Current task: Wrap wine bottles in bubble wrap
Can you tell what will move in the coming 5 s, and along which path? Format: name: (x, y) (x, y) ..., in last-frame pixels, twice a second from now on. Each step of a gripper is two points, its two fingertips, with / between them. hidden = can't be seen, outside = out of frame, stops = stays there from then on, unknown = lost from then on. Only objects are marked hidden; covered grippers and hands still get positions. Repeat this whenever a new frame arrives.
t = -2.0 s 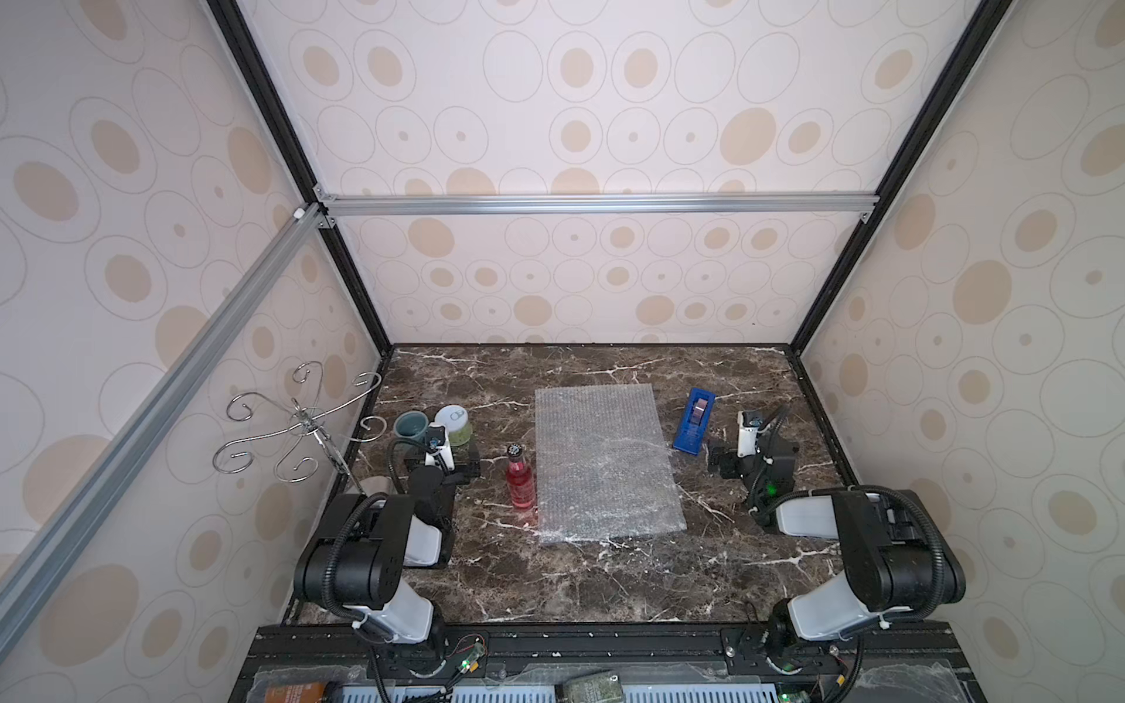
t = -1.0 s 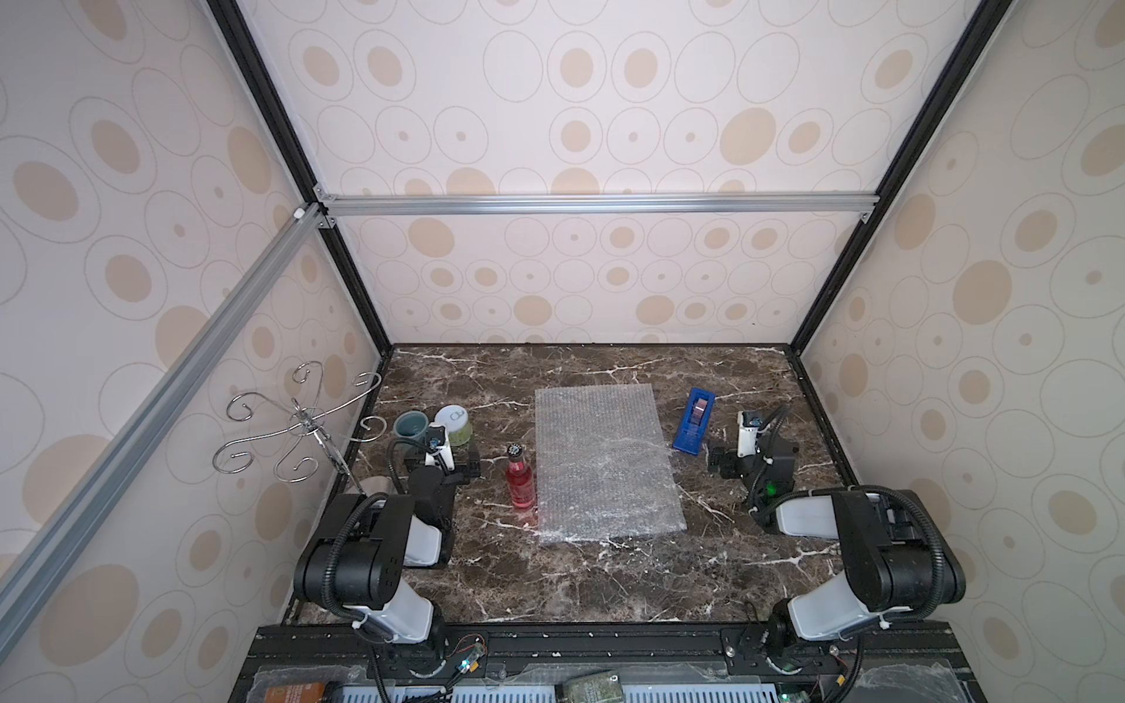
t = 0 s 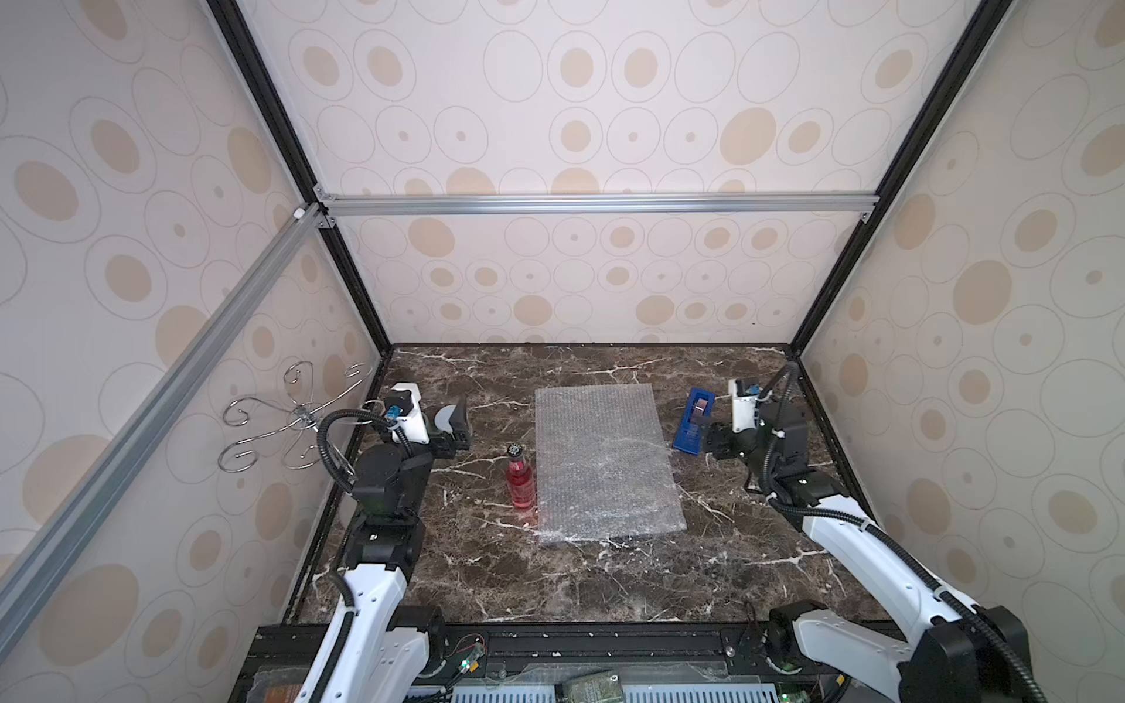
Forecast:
red bottle: (520, 480) (520, 480) (520, 480) (526, 483) (540, 468) (556, 450) (560, 446) (599, 442) (619, 480) (634, 484) (641, 491)
robot's left gripper: (414, 397)/(464, 398) (478, 440)/(518, 458) (508, 448)/(532, 460) (522, 448)/(532, 452) (521, 423)/(532, 426) (545, 407)/(553, 408) (548, 407)/(556, 408) (538, 413)/(560, 414) (524, 473)/(539, 468) (544, 522)/(559, 521) (544, 520)/(560, 521)
robot's right gripper: (699, 417)/(731, 413) (604, 454)/(631, 436) (584, 469)/(609, 448) (567, 485)/(589, 461) (545, 481)/(564, 452) (542, 465)/(559, 439) (548, 457)/(561, 438) (588, 456)/(598, 435) (617, 495)/(620, 473) (637, 499)/(640, 477) (647, 501)/(651, 479)

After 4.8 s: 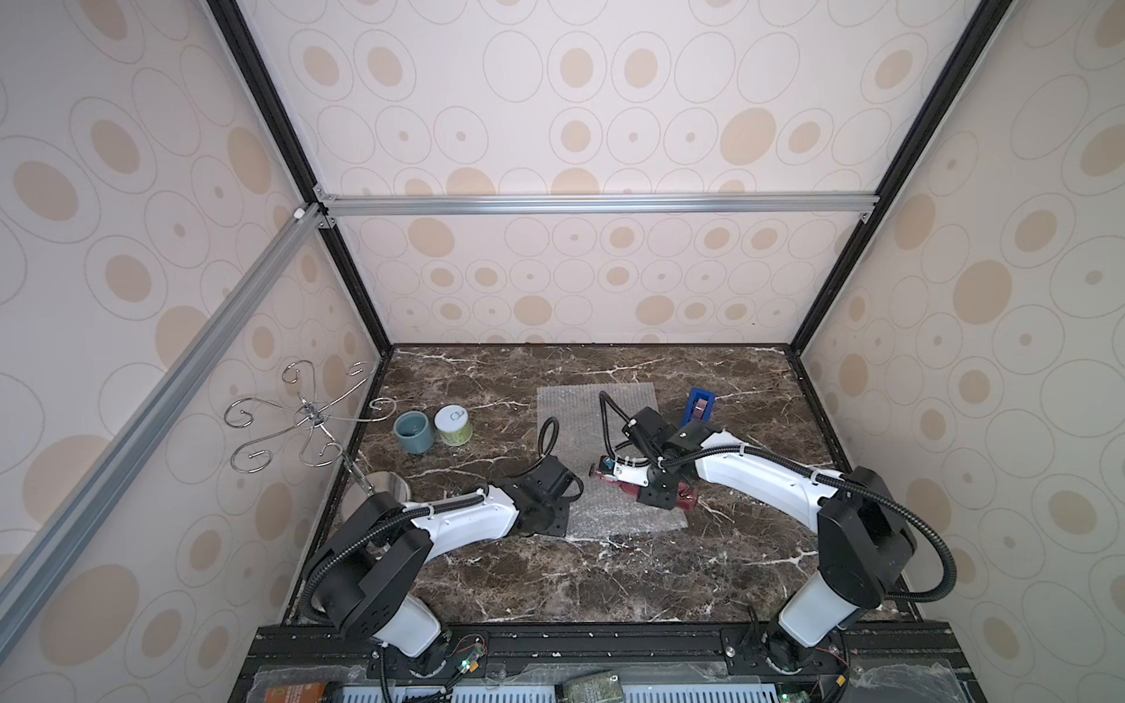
red bottle: (645, 487) (636, 497) (621, 505) (608, 507) stops
robot's left gripper: (545, 519)/(566, 520) (541, 525)/(546, 525) (517, 502)/(543, 503) (503, 497)/(530, 497) (505, 496)/(532, 498) (513, 485)/(540, 491) (547, 481)/(566, 493) (592, 539)/(599, 552) (604, 537)/(610, 554) (611, 527)/(616, 542) (613, 526)/(617, 536)
robot's right gripper: (647, 501)/(651, 478) (643, 504)/(646, 482) (620, 522)/(617, 498) (609, 521)/(605, 499) (610, 524)/(607, 502) (607, 520)/(605, 493) (610, 494)/(617, 471) (607, 488)/(620, 477) stops

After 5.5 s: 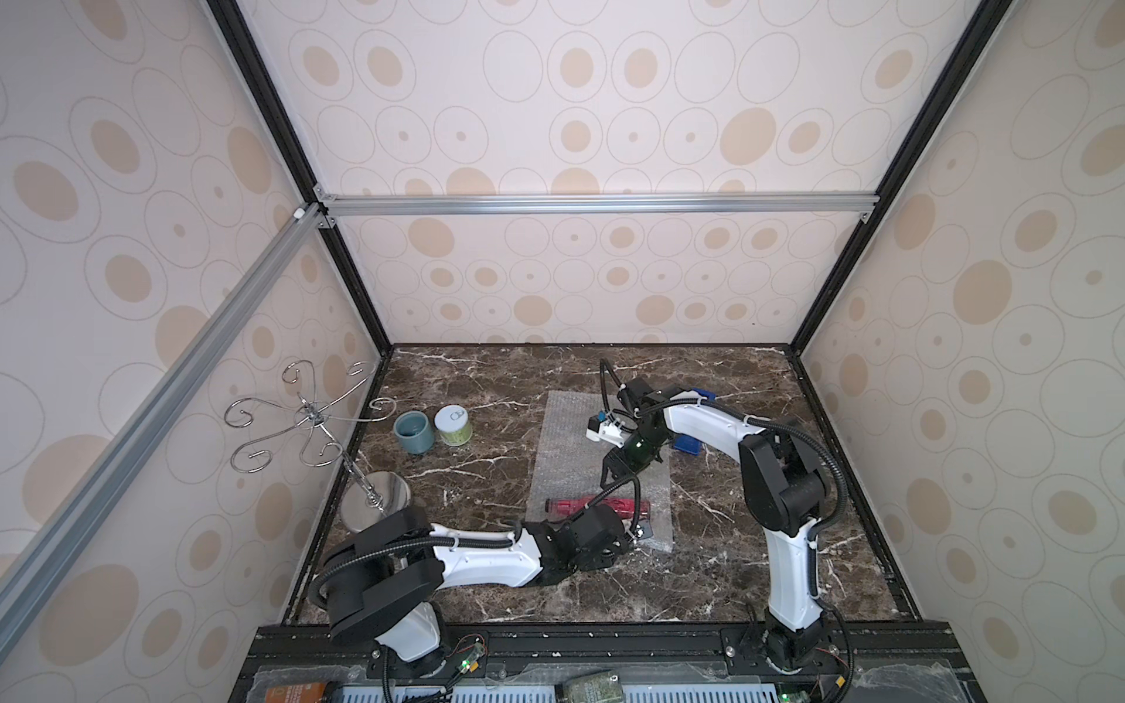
robot's left gripper: (611, 528)/(611, 528) (613, 518)/(613, 518) (618, 500)/(618, 500) (614, 486)/(614, 488) (615, 483)/(615, 485) (620, 463)/(622, 466) (625, 460)/(629, 467) (608, 462)/(612, 468) (608, 464)/(613, 470) (609, 464)/(614, 471) (598, 460)/(607, 485)
robot's right gripper: (603, 486)/(613, 479) (599, 488)/(604, 485) (603, 480)/(607, 478) (601, 473)/(610, 470) (608, 458)/(618, 457) (616, 454)/(629, 453) (640, 447)/(658, 446) (656, 470)/(673, 475) (647, 470)/(665, 480) (649, 471)/(651, 473) (651, 475)/(651, 475)

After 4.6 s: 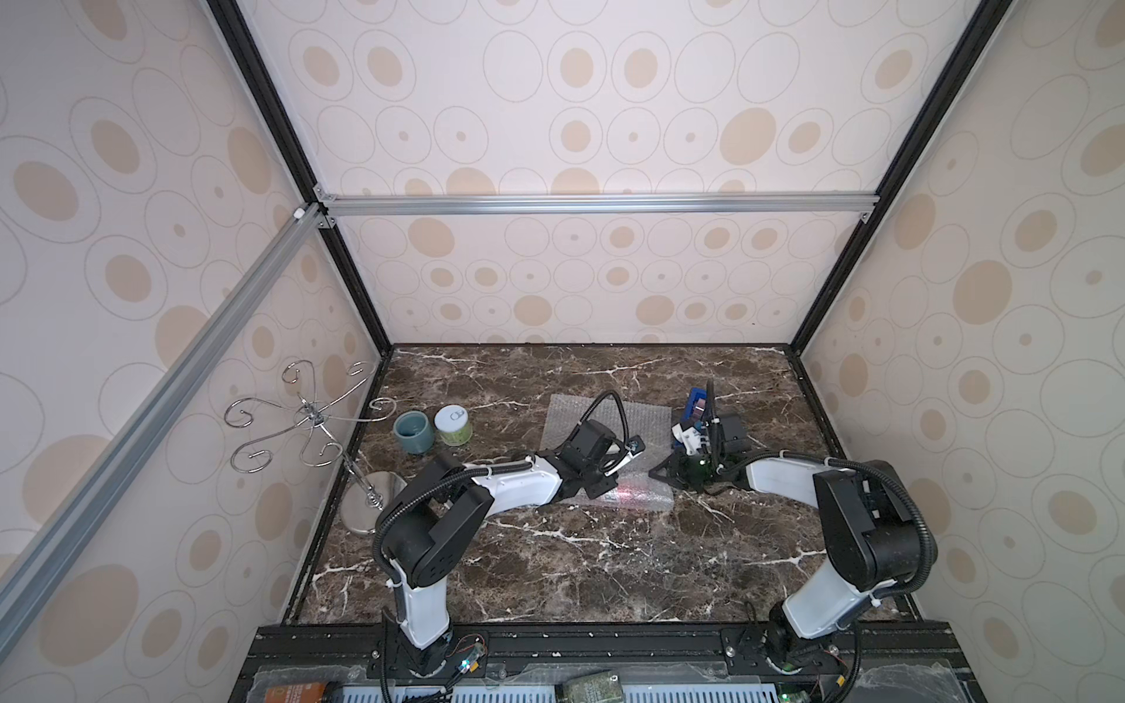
red bottle: (612, 494) (612, 492) (611, 494) (609, 497) (607, 501) (605, 506) (601, 511) (598, 516) (594, 518) (586, 522) (578, 522)
bubble wrap sheet: (606, 453) (606, 452) (606, 453) (604, 458) (602, 462) (601, 467) (601, 471) (601, 475) (598, 477) (591, 483) (586, 485)
robot's left gripper: (609, 463)/(615, 472) (600, 462)/(606, 488) (614, 475)/(613, 502) (615, 480)/(613, 502) (613, 488)/(613, 510) (617, 502)/(620, 522) (617, 504)/(622, 520) (617, 508)/(622, 522) (614, 508)/(619, 522) (598, 506)/(605, 527) (577, 497)/(591, 527)
robot's right gripper: (650, 474)/(650, 474) (651, 474)/(651, 474) (651, 475)/(652, 475) (650, 468)/(661, 473) (678, 465)/(697, 456) (657, 529)/(668, 500) (637, 539)/(639, 507) (625, 524)/(624, 492) (623, 518)/(620, 497) (614, 528)/(611, 505) (603, 530)/(602, 507)

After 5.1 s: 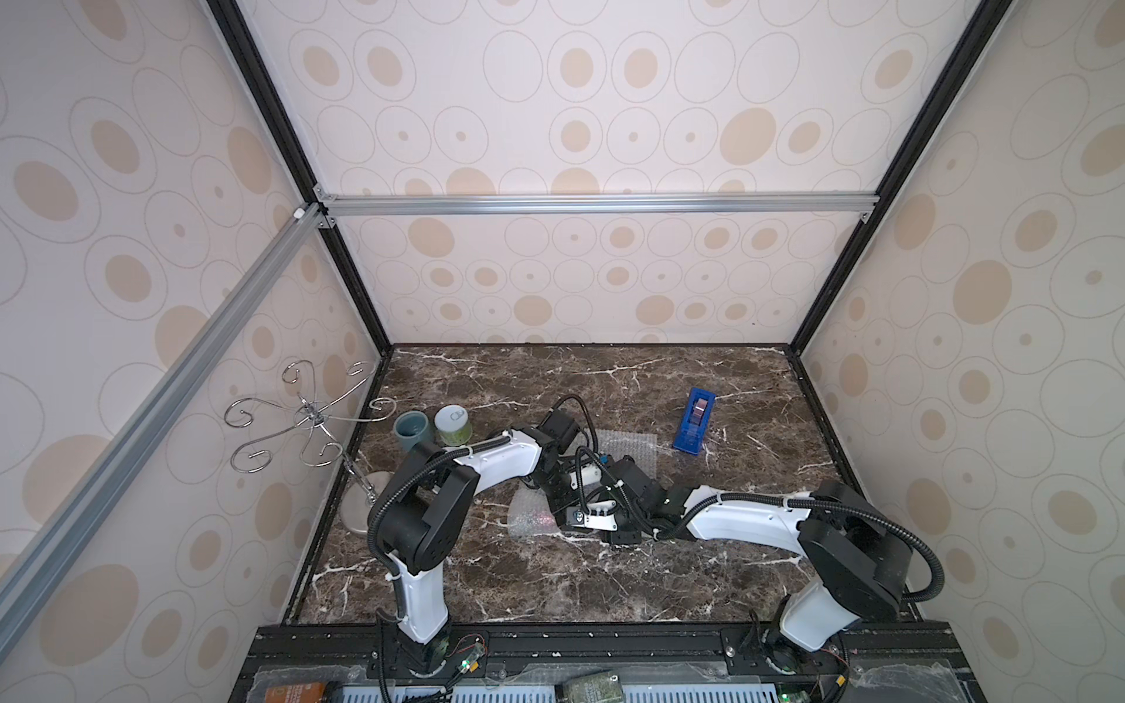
red bottle: (577, 522) (580, 515) (585, 516) (592, 518) (594, 517) (598, 525) (598, 526) (599, 528) stops
bubble wrap sheet: (585, 485) (589, 483) (594, 485) (602, 487) (606, 491) (605, 497) (605, 497) (604, 499) (600, 499) stops
robot's left gripper: (577, 496)/(590, 527) (555, 489)/(573, 517) (545, 470)/(565, 499) (524, 451)/(544, 492) (544, 498)/(549, 535) (584, 525)/(578, 559) (594, 511)/(588, 547) (597, 514)/(593, 538) (594, 517)/(592, 541) (591, 524)/(591, 549) (595, 526)/(597, 550)
robot's right gripper: (603, 530)/(602, 507) (600, 524)/(601, 502) (604, 526)/(605, 504) (611, 533)/(615, 512) (606, 536)/(612, 517) (606, 542)/(610, 527) (607, 540)/(611, 526) (612, 537)/(617, 521) (637, 493)/(654, 486) (640, 495)/(654, 494) (641, 480)/(661, 475)

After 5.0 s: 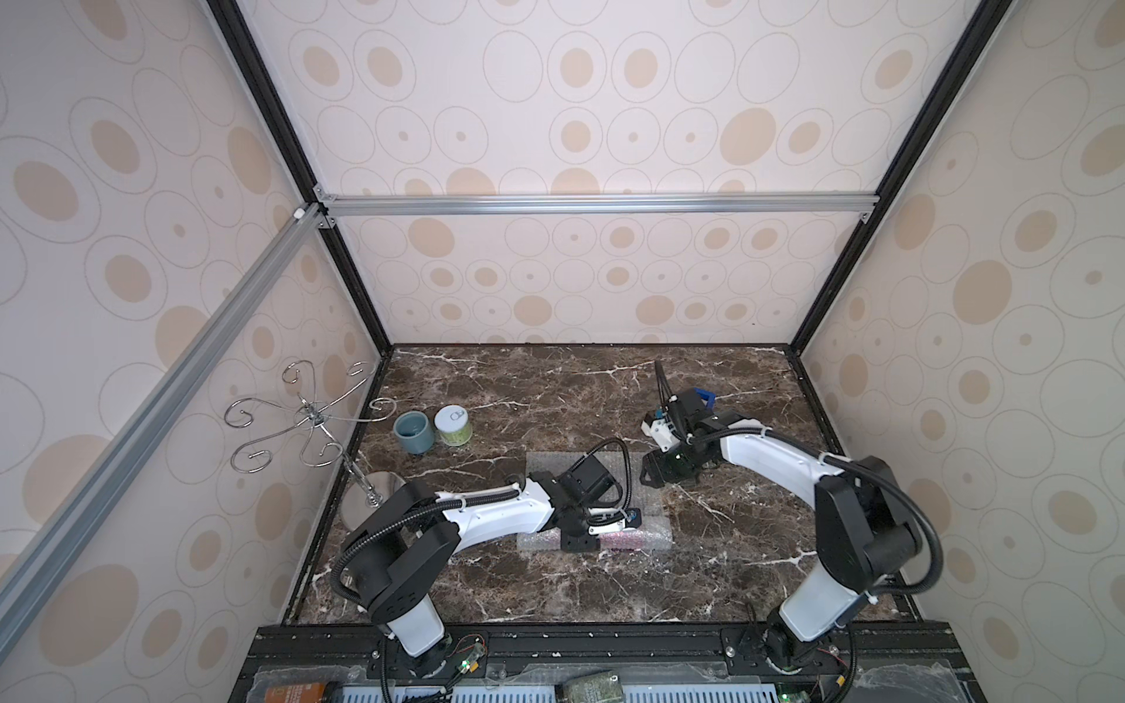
robot's left gripper: (595, 526)/(597, 550) (594, 526)/(598, 547) (596, 527)/(601, 545) (597, 529)/(602, 545) (596, 529)/(602, 543) (583, 522)/(592, 545) (570, 495)/(581, 522) (537, 481)/(553, 516) (570, 507)/(573, 548) (590, 506)/(588, 541) (598, 509)/(595, 534)
robot's right gripper: (641, 480)/(661, 475) (655, 510)/(669, 488) (638, 548)/(642, 518) (625, 542)/(624, 513) (623, 537)/(620, 513) (621, 540)/(618, 516) (617, 544)/(614, 520) (614, 543)/(614, 523) stops

